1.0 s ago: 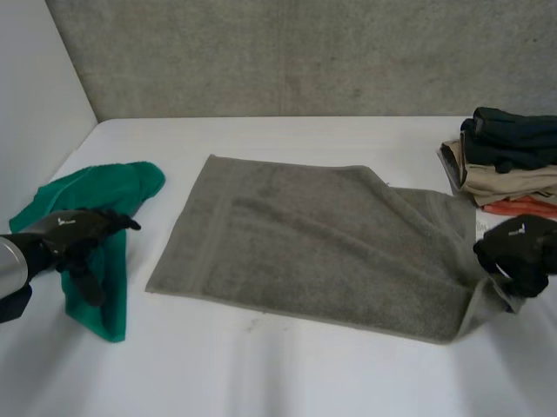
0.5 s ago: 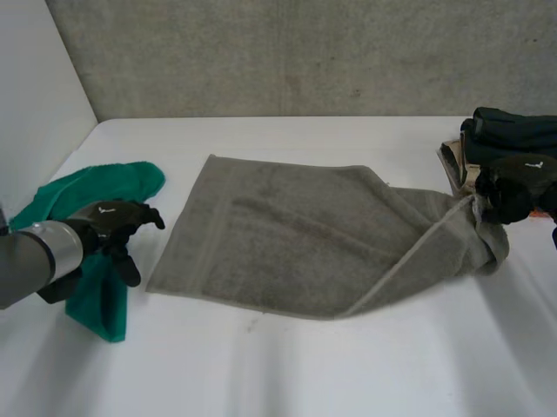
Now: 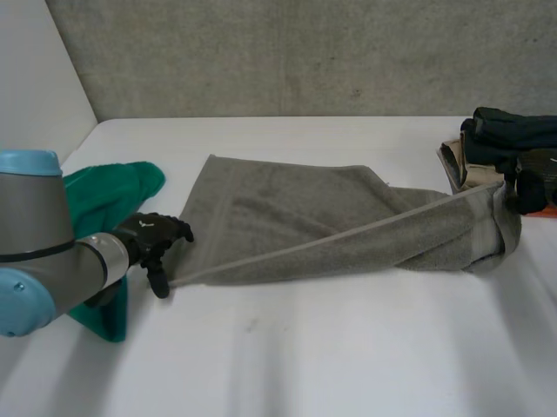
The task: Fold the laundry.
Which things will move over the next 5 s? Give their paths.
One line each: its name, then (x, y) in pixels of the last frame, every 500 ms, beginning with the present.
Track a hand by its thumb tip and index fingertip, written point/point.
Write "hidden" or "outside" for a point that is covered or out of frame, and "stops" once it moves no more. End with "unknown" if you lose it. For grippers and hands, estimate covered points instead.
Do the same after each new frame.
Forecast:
grey towel: (326, 224) (326, 224) (324, 242) (320, 236) (329, 226) (328, 227) (315, 254) (305, 244) (300, 228) (300, 221) (300, 216)
left robot hand: (163, 294)/(191, 239) (170, 276)/(185, 259) (106, 301)/(127, 287) (165, 283)/(191, 229) (180, 293)/(197, 261) (170, 285)/(184, 268) (123, 289)/(141, 273) (138, 233)/(151, 217) (155, 183)/(165, 168) (150, 166)/(159, 153) (144, 162)/(153, 149)
right robot hand: (515, 207)/(509, 184) (517, 212)/(510, 189) (520, 302)/(500, 285) (500, 231)/(490, 210) (519, 222)/(512, 200) (519, 232)/(509, 211) (524, 278)/(494, 255) (502, 233)/(481, 206) (479, 188)/(467, 157) (461, 181)/(451, 146) (438, 195)/(425, 155)

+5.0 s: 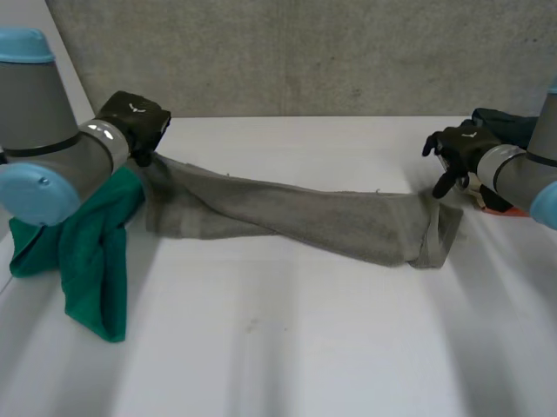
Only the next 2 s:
grey towel: (300, 216) (272, 203) (267, 173) (272, 180) (277, 186)
left robot hand: (144, 162)/(153, 149) (100, 161)/(117, 136) (81, 153)/(97, 125) (89, 160)/(100, 142) (92, 172)/(102, 160)
right robot hand: (438, 195)/(425, 155) (397, 189)/(379, 156) (421, 129)/(411, 114) (426, 186)/(417, 169) (433, 218)/(427, 202)

